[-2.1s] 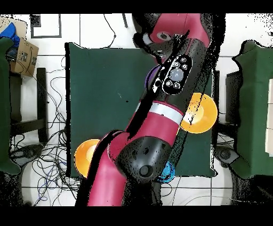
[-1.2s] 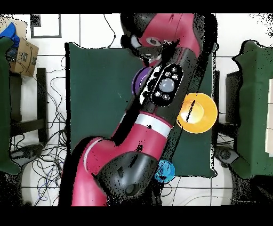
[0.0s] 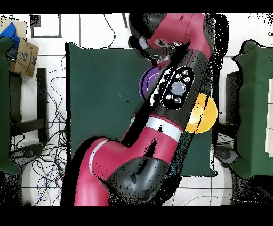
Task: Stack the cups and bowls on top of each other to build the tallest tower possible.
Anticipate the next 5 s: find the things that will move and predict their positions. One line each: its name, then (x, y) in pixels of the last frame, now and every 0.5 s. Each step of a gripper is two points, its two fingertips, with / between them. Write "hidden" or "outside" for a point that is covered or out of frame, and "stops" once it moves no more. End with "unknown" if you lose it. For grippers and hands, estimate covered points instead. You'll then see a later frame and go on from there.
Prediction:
purple bowl: (158, 84) (164, 82) (162, 71) (160, 63) (159, 62) (159, 63) hidden hidden (159, 63) (159, 63) hidden
small turquoise bowl: hidden hidden (165, 88) (163, 85) (163, 84) hidden hidden (169, 83) hidden (169, 83) (169, 83)
gripper: (162, 65)/(162, 65) (169, 64)/(169, 64) (167, 58)/(171, 66) (166, 55)/(170, 64) (163, 53)/(167, 61) (153, 52)/(158, 60) (143, 47)/(148, 55) (144, 45)/(149, 54) (153, 52)/(156, 61) (158, 63)/(161, 73) (164, 74)/(167, 83)

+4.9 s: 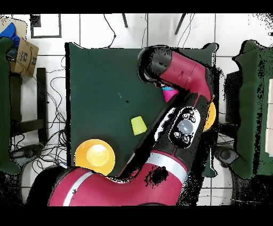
small turquoise bowl: (169, 83) hidden hidden hidden (169, 83) (169, 83) (169, 83) hidden (170, 85) (171, 88) (171, 90)
pink cup: (170, 98) (170, 98) (170, 98) (170, 98) (170, 98) (170, 98) (170, 98) (170, 98) (171, 101) (172, 104) (172, 107)
gripper: (164, 74)/(167, 83) (168, 81)/(171, 89) (172, 84)/(175, 93) (177, 85)/(181, 93) (182, 85)/(185, 93) (183, 81)/(186, 89) (177, 82)/(181, 90) (175, 86)/(179, 94) (177, 91)/(181, 99) (177, 96)/(181, 103) (177, 98)/(181, 105)

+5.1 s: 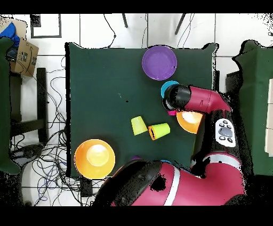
purple bowl: (159, 63) (159, 63) (159, 63) (159, 63) (159, 63) (159, 63) (159, 61) (158, 56) (159, 53) stops
small turquoise bowl: (171, 90) (171, 90) (176, 93) (179, 94) (178, 93) (176, 92) (173, 86) (171, 80) (172, 78) stops
pink cup: (172, 107) (173, 107) (171, 108) (163, 101) (159, 87) (159, 86) (157, 86) (154, 84) (155, 83) hidden hidden
orange bowl: (197, 113) (197, 113) (197, 113) (198, 113) (198, 113) (197, 112) (189, 109) (179, 106) (168, 104) (156, 103) (144, 102)
gripper: (177, 98)/(181, 105) (179, 98)/(183, 105) (179, 98)/(183, 105) (185, 100)/(186, 102) (185, 100)/(186, 101) (184, 99)/(185, 100) (177, 97)/(177, 97) (166, 94)/(166, 94) (156, 90)/(156, 90) (147, 87)/(147, 87) (137, 85)/(137, 85)

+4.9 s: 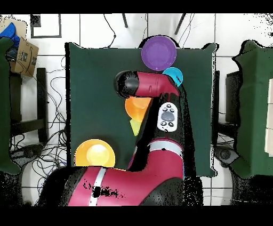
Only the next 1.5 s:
orange bowl: (145, 102) (138, 98) (136, 95) (136, 93)
gripper: (141, 86)/(141, 86) (132, 83)/(132, 83) (127, 81)/(127, 81) (129, 77)/(132, 81)

